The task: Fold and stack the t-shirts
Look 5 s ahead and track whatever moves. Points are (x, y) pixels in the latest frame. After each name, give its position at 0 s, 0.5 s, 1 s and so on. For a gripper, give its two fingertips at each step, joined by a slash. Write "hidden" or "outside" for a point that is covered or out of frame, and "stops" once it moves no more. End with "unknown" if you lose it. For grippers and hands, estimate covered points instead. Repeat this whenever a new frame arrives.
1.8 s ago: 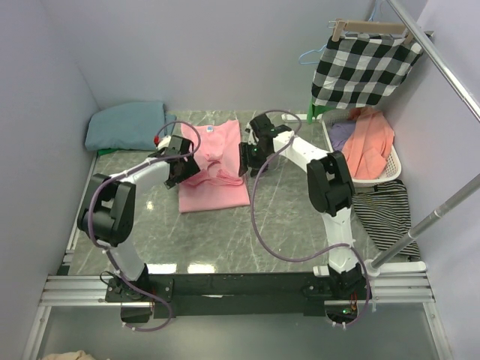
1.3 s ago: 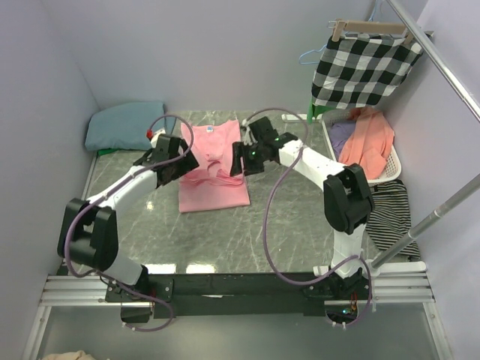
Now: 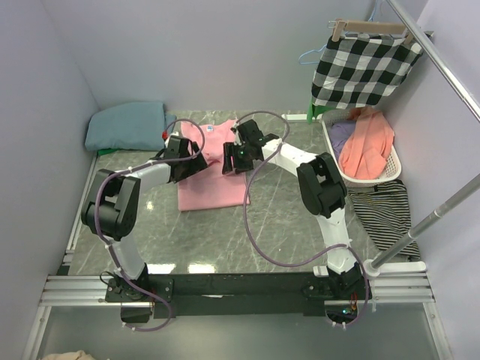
pink t-shirt: (212, 166) (212, 166) (212, 166) (212, 166) (213, 167) (218, 175) (223, 192) (222, 180) (220, 167) (219, 157) (217, 148)
robot's left gripper: (185, 176)/(205, 166) (174, 170)/(195, 159) (167, 205)/(188, 193) (174, 209)/(192, 198) (187, 202)/(187, 202) (190, 208)/(190, 208) (198, 223)/(198, 223) (198, 187)/(198, 187) (194, 158)/(194, 158) (188, 141)/(192, 138) (176, 128)/(193, 117)
robot's right gripper: (223, 172)/(236, 172) (240, 166)/(257, 165) (245, 189)/(261, 190) (236, 196)/(250, 197) (240, 199)/(243, 200) (248, 210)/(248, 210) (251, 223)/(251, 223) (247, 180)/(247, 180) (243, 156)/(243, 156) (242, 131)/(250, 134) (241, 115)/(259, 117)

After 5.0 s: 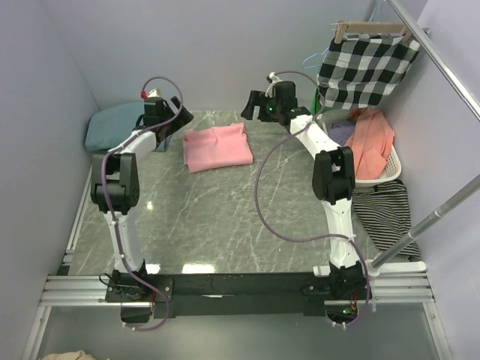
pink t-shirt: (217, 148) (217, 148) (216, 147) (215, 146) (215, 146) (215, 146) (222, 147) (223, 145) (193, 132) (146, 112) (142, 124)
robot's left gripper: (176, 128)/(193, 117) (204, 134)/(216, 124) (197, 130)/(209, 121) (186, 131)/(201, 123) (180, 136)/(196, 127) (176, 159)/(193, 148) (198, 146)/(210, 138) (210, 144)/(211, 144) (176, 115)/(176, 115) (129, 99)/(130, 99) (104, 121)/(125, 109)
robot's right gripper: (241, 115)/(258, 117) (220, 130)/(235, 130) (231, 122)/(245, 127) (242, 126)/(256, 132) (237, 133)/(251, 137) (237, 135)/(251, 139) (231, 138)/(245, 142) (230, 141)/(244, 145) (231, 150)/(246, 153) (227, 151)/(243, 153) (228, 153)/(243, 154)

